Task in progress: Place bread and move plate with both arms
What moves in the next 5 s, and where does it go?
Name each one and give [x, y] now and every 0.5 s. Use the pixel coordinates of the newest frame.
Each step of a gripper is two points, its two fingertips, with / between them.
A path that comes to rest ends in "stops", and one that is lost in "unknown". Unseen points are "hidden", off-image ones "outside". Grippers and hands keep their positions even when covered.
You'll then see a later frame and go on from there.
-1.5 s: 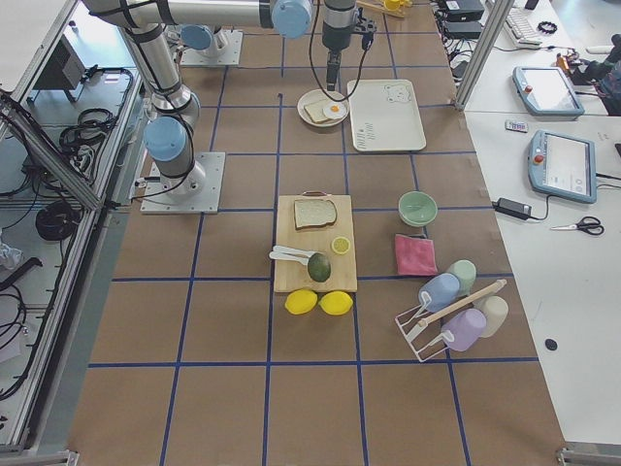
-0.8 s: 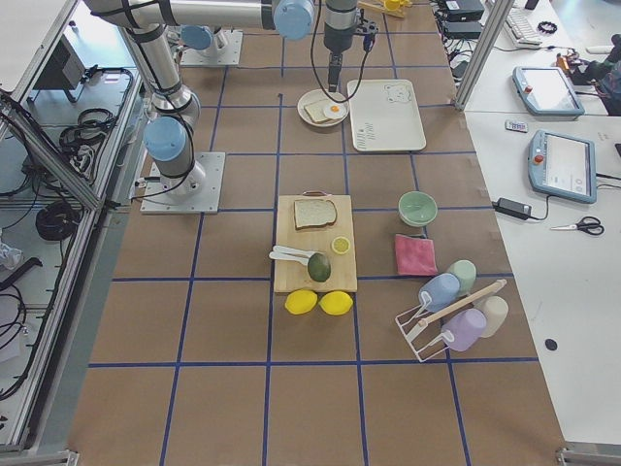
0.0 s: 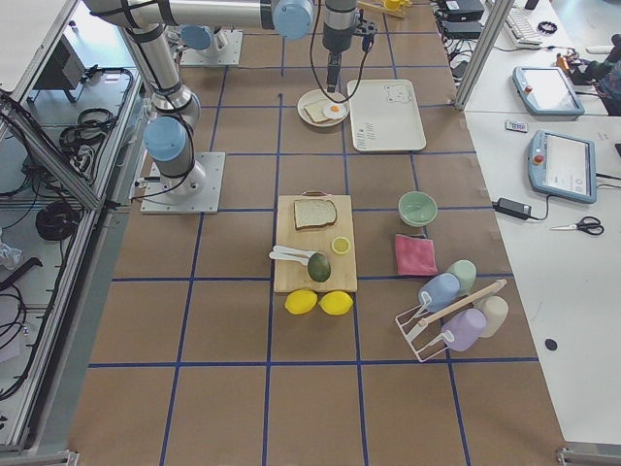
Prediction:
robot's right gripper: [334, 72]/[331, 92] [334, 73]/[331, 93] [334, 74]/[331, 93] [334, 74]/[331, 93] [334, 74]/[331, 94] [333, 74]/[330, 94] [333, 75]/[329, 94] [333, 75]/[329, 95] [334, 77]/[331, 96] [344, 109]/[336, 130] [344, 151]/[335, 168]

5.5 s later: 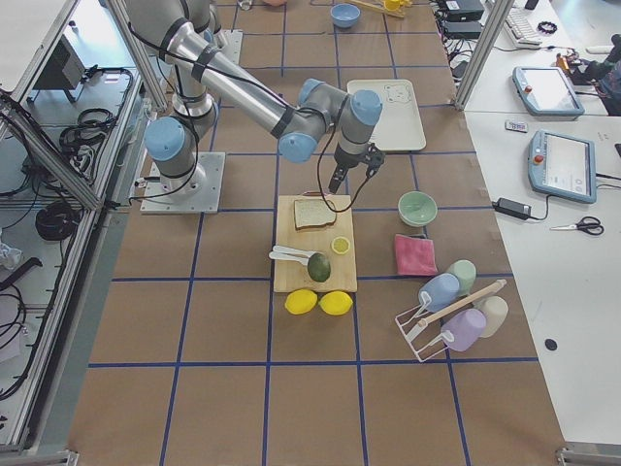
bread slice with dark crust: [315, 214] [315, 214] [315, 214] [315, 214] [316, 213] [319, 206] [321, 200] [324, 181] [328, 142] [331, 102] [329, 96]
robot's right gripper: [342, 178]/[333, 194] [339, 188]/[330, 203] [334, 194]/[327, 207] [332, 199]/[325, 211] [329, 205]/[326, 210] [328, 205]/[327, 206] [330, 195]/[330, 196] [340, 163]/[339, 164] [347, 116]/[346, 117] [345, 85]/[344, 85] [339, 80]/[339, 81]

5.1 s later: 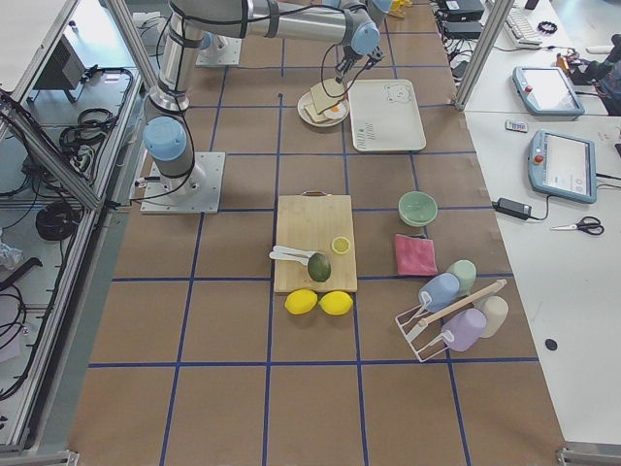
bread slice with dark crust: [328, 95] [330, 99] [332, 102] [337, 105] stops
robot's left gripper: outside outside outside outside outside outside outside [325, 14]/[330, 23] [318, 41]/[325, 49] [315, 58]/[323, 67] [316, 71]/[324, 81]
robot's right gripper: [338, 81]/[338, 82] [337, 87]/[336, 88] [343, 88]/[342, 89] [349, 84]/[340, 92] [350, 78]/[339, 89] [361, 76]/[350, 91] [355, 95]/[346, 111] [354, 103]/[344, 119] stops

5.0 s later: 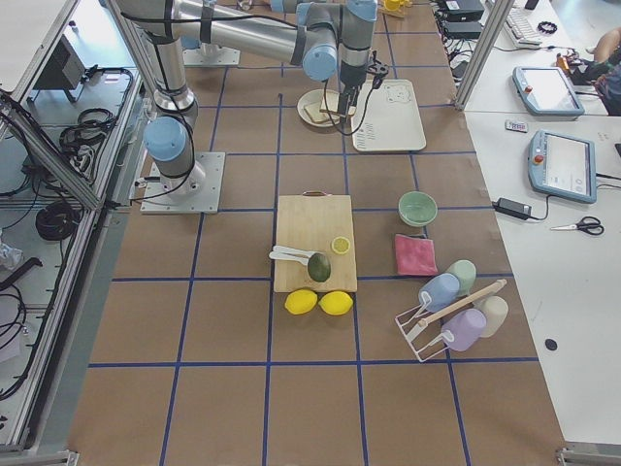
bread slice with dark crust: [338, 105] [338, 105] [338, 105] [338, 105] [338, 105] [338, 106] [338, 107] [341, 106] [347, 101] [352, 96] [378, 85]
round white plate: [323, 108] [323, 108] [323, 108] [323, 108] [323, 108] [323, 108] [323, 109] [325, 108] [330, 104] [335, 100] [359, 90]
pale bread slice: [319, 112] [319, 112] [319, 112] [319, 112] [319, 112] [319, 112] [320, 114] [322, 113] [327, 109] [332, 104] [357, 95]
robot's left gripper: [316, 70]/[324, 81] [314, 79]/[323, 90] [314, 81]/[322, 92] [313, 82]/[322, 92] [313, 84]/[321, 94] [313, 90]/[319, 97] [315, 95]/[315, 95] [315, 93]/[316, 94] [318, 90]/[319, 91] [324, 86]/[325, 86] [347, 76]/[347, 77]
robot's right gripper: [353, 107]/[343, 122] [354, 106]/[345, 121] [347, 90]/[338, 107] [336, 62]/[332, 83] [334, 62]/[332, 83] [335, 62]/[332, 83] [335, 62]/[332, 83] [336, 61]/[333, 82] [336, 61]/[333, 82] [334, 65]/[332, 85] [332, 58]/[330, 79]

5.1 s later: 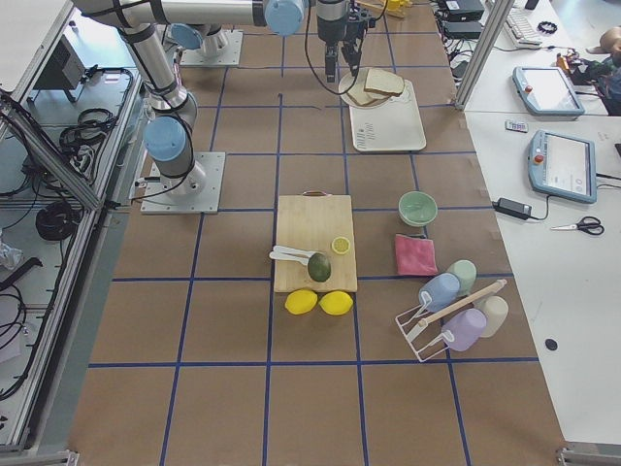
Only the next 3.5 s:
bread slice with dark crust: [384, 83] [399, 92] [412, 101] [409, 104] stops
round white plate: [365, 88] [381, 97] [396, 105] [393, 109] stops
pale bread slice: [363, 93] [378, 102] [392, 110] [389, 112] stops
robot's left gripper: [354, 75]/[354, 75] [381, 81]/[381, 81] [384, 91]/[384, 91] [377, 96]/[378, 96] [375, 89]/[382, 93] [377, 56]/[384, 63] [364, 10]/[365, 23] outside
robot's right gripper: [333, 61]/[331, 82] [331, 67]/[330, 88] [330, 66]/[328, 86] [326, 61]/[324, 81] [324, 60]/[322, 80] [319, 62]/[317, 82] stops

